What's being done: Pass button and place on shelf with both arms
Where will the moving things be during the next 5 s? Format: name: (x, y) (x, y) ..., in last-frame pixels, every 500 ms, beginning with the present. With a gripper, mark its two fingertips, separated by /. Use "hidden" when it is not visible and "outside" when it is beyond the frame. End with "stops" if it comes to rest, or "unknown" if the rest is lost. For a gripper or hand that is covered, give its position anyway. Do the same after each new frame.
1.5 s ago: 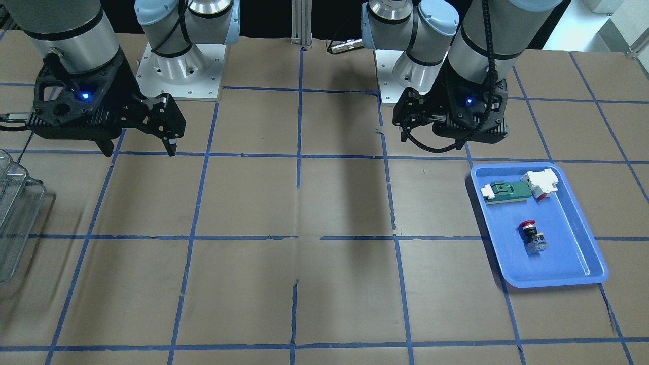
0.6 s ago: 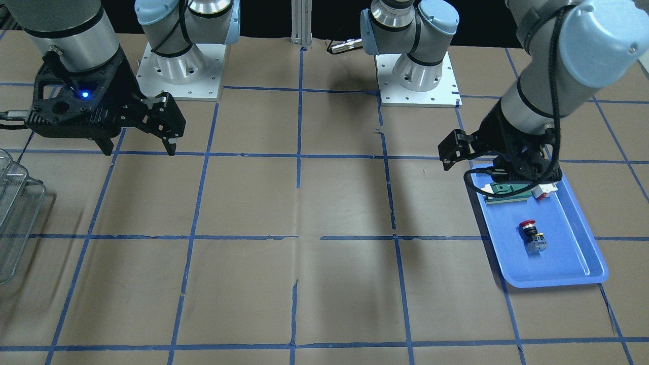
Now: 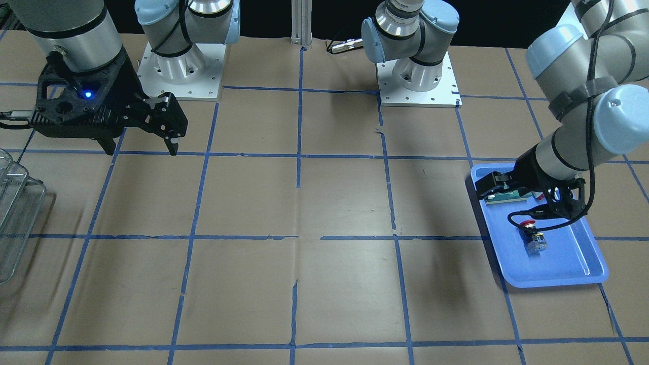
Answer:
red-capped push button: (532, 236) (532, 236) (532, 236) (532, 236) (514, 241) (484, 248) (376, 238) (288, 202) (205, 160) (174, 138) (160, 127)
robot's left gripper: (520, 197)/(483, 200) (544, 218)/(509, 216) (541, 233)/(509, 230) (536, 234)/(513, 231) (534, 238)/(521, 234) (494, 247)/(482, 237) (387, 247)/(382, 232) (283, 220)/(284, 204) (212, 178)/(216, 162) (174, 152)/(179, 135) (169, 146)/(174, 130)
robot's right gripper: (173, 151)/(116, 151) (174, 153)/(117, 153) (175, 153)/(117, 153) (174, 153)/(116, 152) (174, 153)/(117, 153) (174, 154)/(117, 155) (158, 150)/(99, 165) (113, 141)/(56, 171) (128, 97)/(86, 141) (127, 72)/(94, 117) (131, 70)/(102, 113)

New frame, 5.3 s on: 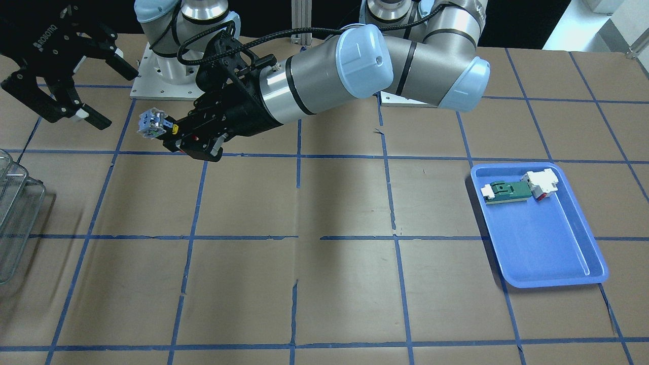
red-capped push button: (158, 125) (158, 124) (158, 122) (158, 118) (160, 114) (161, 112) (161, 112) hidden hidden hidden hidden
robot's left gripper: (167, 145)/(172, 129) (166, 144)/(171, 128) (166, 145)/(172, 129) (165, 140)/(171, 124) (164, 136)/(170, 121) (162, 134)/(173, 107) (175, 148)/(187, 106) (246, 167)/(242, 123) (359, 175)/(335, 130) (414, 167)/(379, 130) (467, 147)/(422, 124)
robot's right gripper: (136, 78)/(110, 124) (147, 89)/(126, 136) (161, 88)/(144, 135) (165, 92)/(150, 137) (165, 104)/(158, 125) (163, 107)/(158, 123) (152, 115)/(145, 131) (25, 169)/(12, 185) outside outside outside

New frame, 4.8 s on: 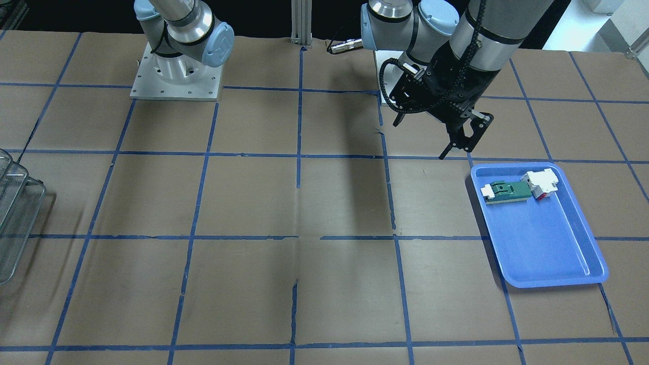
robot's left gripper: (440, 156)/(398, 126) (484, 137)/(435, 122) (479, 128)/(431, 124) (469, 125)/(421, 124) stops
robot's right gripper: outside outside outside outside outside (95, 146)/(51, 181) (158, 131)/(102, 150) (161, 134)/(105, 139) (164, 141)/(108, 140) (181, 143)/(127, 140) (181, 145)/(127, 141)

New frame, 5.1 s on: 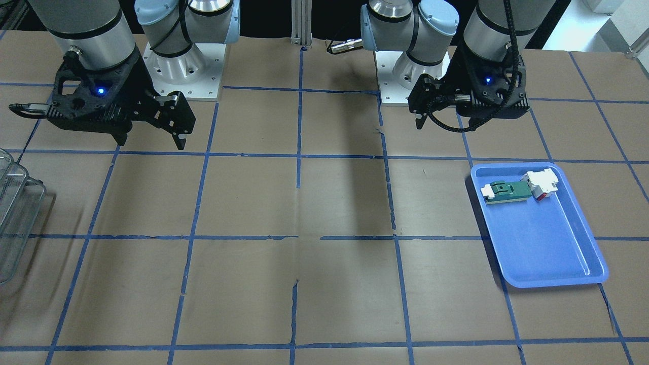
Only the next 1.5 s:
robot's right gripper: (181, 145)/(127, 141) (180, 145)/(125, 141) (178, 146)/(123, 142) (168, 145)/(113, 141)

